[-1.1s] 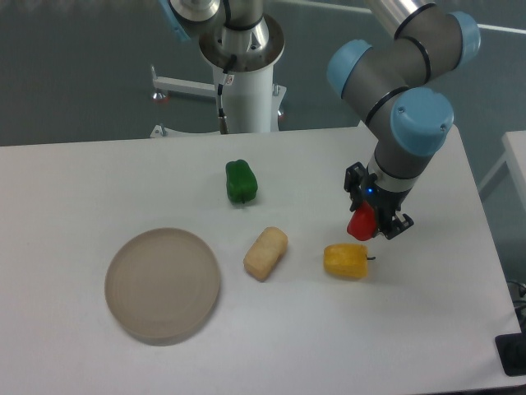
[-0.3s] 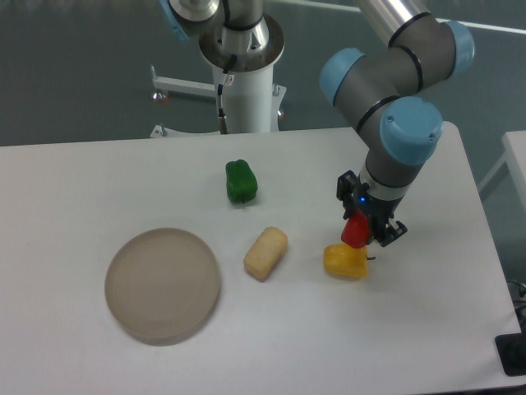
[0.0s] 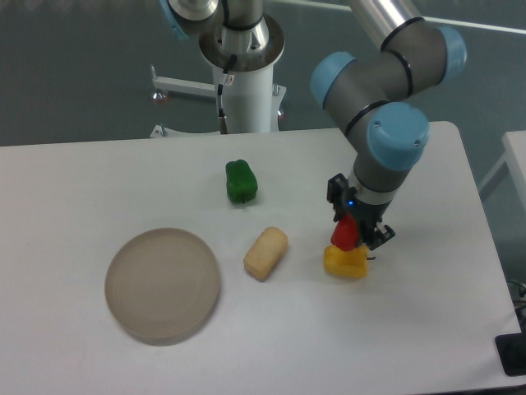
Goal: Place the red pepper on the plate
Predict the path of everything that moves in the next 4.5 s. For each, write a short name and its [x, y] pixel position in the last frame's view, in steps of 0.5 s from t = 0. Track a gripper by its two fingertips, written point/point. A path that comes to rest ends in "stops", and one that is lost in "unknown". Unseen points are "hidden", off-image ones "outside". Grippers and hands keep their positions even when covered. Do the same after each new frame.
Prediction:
red bell pepper: [348, 232] [284, 244] [201, 262] [186, 269] [171, 276] [166, 278] stops
gripper: [358, 235]/[350, 226] [287, 246]/[281, 237] [213, 266]/[207, 257] [171, 282]/[162, 268] [172, 289]/[150, 254] [195, 287]/[170, 253] [283, 278]/[253, 245] [344, 250]/[318, 213] [366, 235]/[339, 197] [368, 233]/[341, 195]

